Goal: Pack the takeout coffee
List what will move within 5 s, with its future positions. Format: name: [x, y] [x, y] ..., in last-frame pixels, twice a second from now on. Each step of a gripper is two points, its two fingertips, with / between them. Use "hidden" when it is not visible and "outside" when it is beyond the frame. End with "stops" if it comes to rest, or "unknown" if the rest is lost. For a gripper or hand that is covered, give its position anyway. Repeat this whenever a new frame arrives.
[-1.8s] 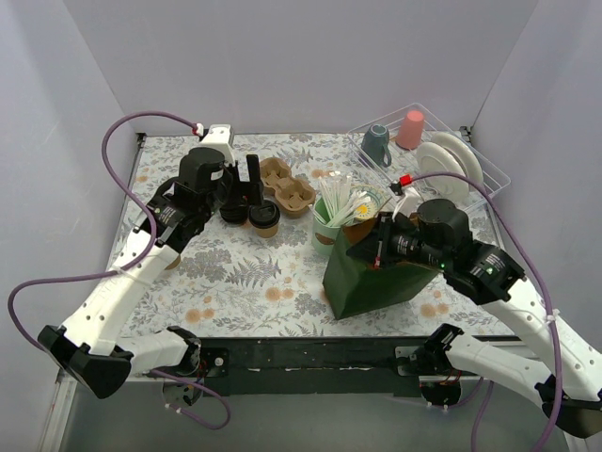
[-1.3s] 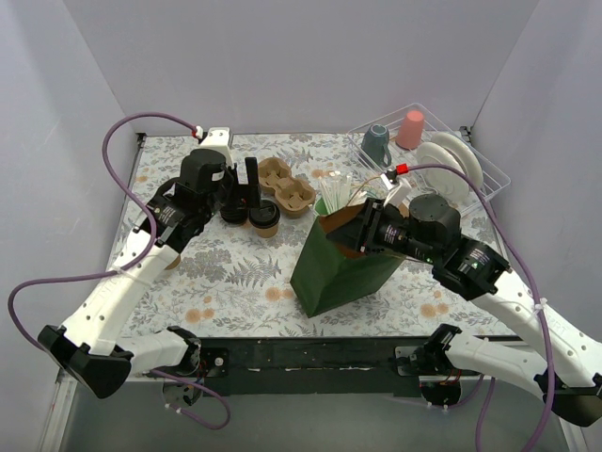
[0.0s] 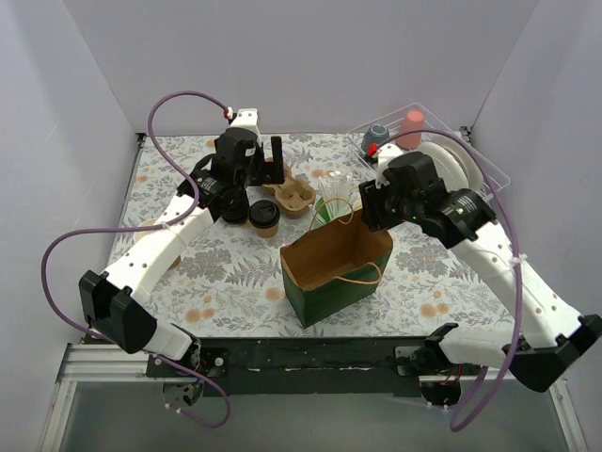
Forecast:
robot's left gripper: [243, 167]/[280, 166] [237, 167]/[274, 161] [253, 171]/[286, 173] [268, 178]/[294, 189] [268, 179]/[290, 190] [273, 175]/[293, 185] [275, 179]/[290, 187] stops
robot's right gripper: [363, 217]/[378, 210] [375, 225]/[375, 225] [366, 232]/[381, 232] [378, 213]/[399, 208] [380, 213]/[399, 209] [376, 213]/[396, 210] stops

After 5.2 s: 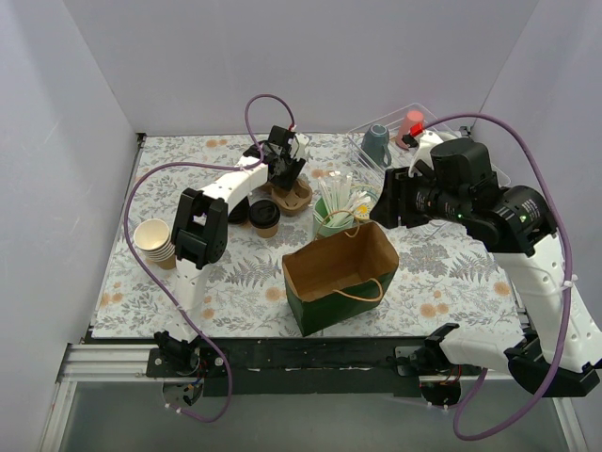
brown pulp cup carrier: [280, 184] [280, 183] [279, 183] [279, 183] [279, 183] [279, 183] [279, 183] [279, 183] [279, 183] [282, 179] [282, 170]
robot's left gripper: [275, 179]/[287, 186] [274, 177]/[286, 183] [271, 170]/[284, 176] [268, 164]/[285, 172] [268, 169]/[285, 177] [269, 175]/[285, 182] [272, 180]/[284, 186] [272, 180]/[284, 186] [273, 178]/[284, 183] [275, 176]/[285, 180] [274, 165]/[285, 168]

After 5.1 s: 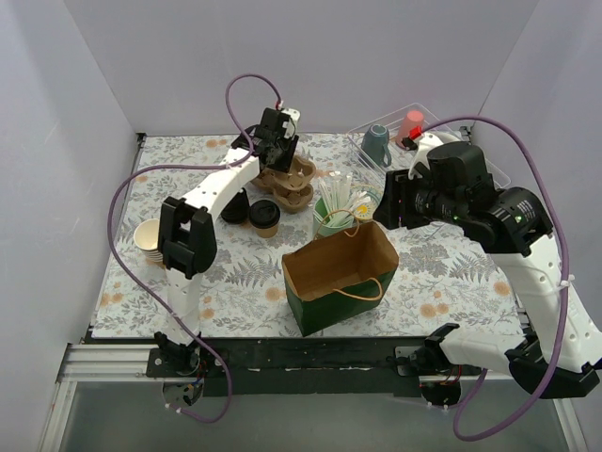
brown pulp cup carrier: [282, 169] [287, 149] [291, 146] [292, 146] [293, 144] [306, 129] [333, 120] [327, 165] [331, 185] [331, 203] [338, 240]
robot's left gripper: [273, 162]/[284, 165] [279, 145]/[291, 146] [283, 140]/[296, 140] [287, 142]/[300, 142] [287, 140]/[301, 141] [281, 137]/[309, 138] [258, 128]/[292, 124] [247, 146]/[283, 142] [270, 149]/[297, 152] [262, 158]/[288, 156] [253, 177]/[279, 169]
robot's right gripper: [375, 214]/[393, 211] [370, 188]/[388, 186] [330, 150]/[344, 154] [326, 141]/[338, 146] [326, 141]/[334, 144] [334, 139]/[334, 139] [388, 109]/[388, 109] [373, 165]/[373, 165] [385, 181]/[385, 181] [384, 194]/[384, 194] [388, 229]/[388, 229]

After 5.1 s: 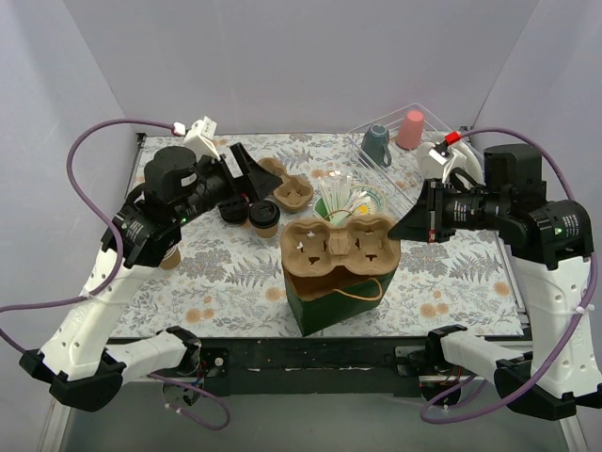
brown pulp cup carrier: [340, 245] [342, 256] [341, 263] [337, 273] [337, 265] stops
robot's left gripper: [254, 186]/[280, 179] [267, 233]/[283, 227] [270, 246]/[281, 242] [270, 253]/[283, 250] [266, 262]/[278, 259] [272, 262]/[276, 261] [279, 248]/[280, 248] [280, 247]/[281, 247] [282, 244]/[283, 244] stops
robot's right gripper: [389, 232]/[389, 232] [389, 242]/[389, 242] [386, 248]/[386, 248] [382, 256]/[382, 256] [381, 250]/[381, 250] [382, 249]/[382, 249] [380, 250]/[380, 250] [380, 254]/[380, 254] [382, 256]/[382, 256] [380, 252]/[386, 253] [379, 246]/[388, 247]

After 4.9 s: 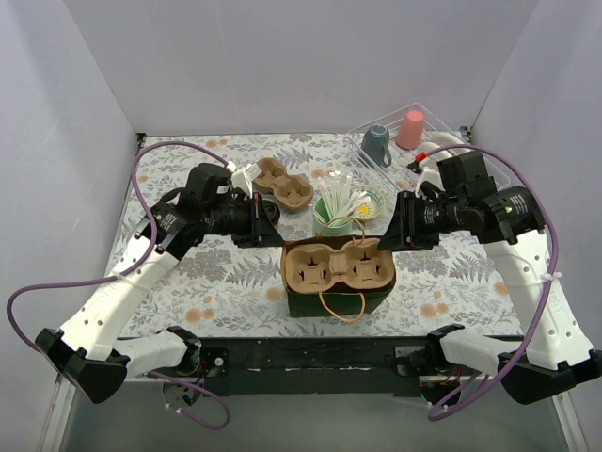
green paper bag: [339, 276] [339, 275] [340, 275] [340, 276] [340, 277] [344, 274] [349, 270] [351, 270] [353, 270] [339, 264] [323, 264]
brown pulp cup carrier: [340, 266] [339, 266] [341, 264] [342, 264] [341, 266] [345, 272] [350, 278] [352, 280] [355, 278] [344, 272] [333, 270]
robot's left gripper: [283, 243]/[285, 243] [283, 243]/[285, 243] [285, 243]/[286, 243] [286, 244]/[287, 244] [285, 243]/[287, 243] [284, 247]/[285, 247] [278, 245]/[288, 242] [270, 242]/[289, 235] [291, 250]/[306, 246] [293, 237]/[295, 237] [271, 243]/[298, 237]
robot's right gripper: [379, 246]/[388, 247] [380, 238]/[394, 240] [379, 232]/[390, 233] [346, 223]/[359, 222] [331, 265]/[348, 261] [344, 286]/[359, 282] [333, 267]/[349, 263] [354, 252]/[370, 249] [391, 225]/[409, 224] [389, 244]/[389, 244] [373, 244]/[373, 244]

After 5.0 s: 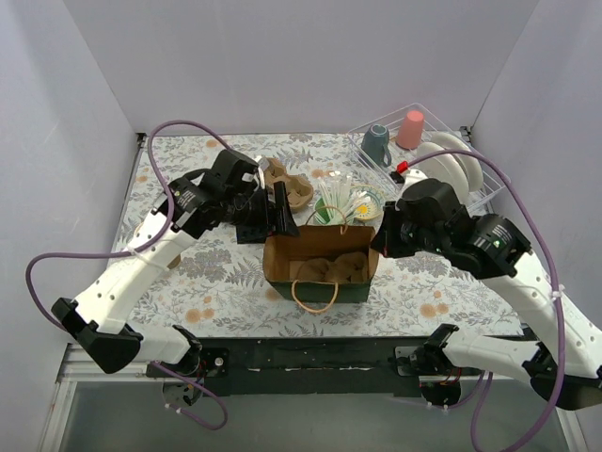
green paper bag: [322, 265] [331, 271] [324, 267] [321, 264] [328, 262] [335, 259] [331, 261] [327, 264] [327, 268] [325, 280] [324, 289]
brown pulp cup carrier: [332, 270] [332, 274] [328, 274] [332, 272] [336, 271] [340, 270] [333, 270] [326, 270] [326, 272] [327, 279] [328, 285]
robot's left gripper: [271, 240]/[299, 234] [261, 210]/[297, 201] [258, 213]/[295, 208] [250, 207]/[288, 204] [247, 213]/[285, 211] [262, 236]/[291, 234] [283, 228]/[288, 228] [280, 235]/[282, 235] [284, 260]/[285, 260] [283, 256]/[284, 257] [282, 254]/[284, 255]
robot's right gripper: [373, 243]/[373, 243] [381, 258]/[381, 258] [374, 254]/[374, 254] [371, 241]/[371, 241] [380, 257]/[380, 257] [380, 257]/[380, 257] [376, 251]/[376, 251] [370, 237]/[373, 235] [379, 238]/[396, 231] [383, 250]/[401, 245] [381, 247]/[399, 244]

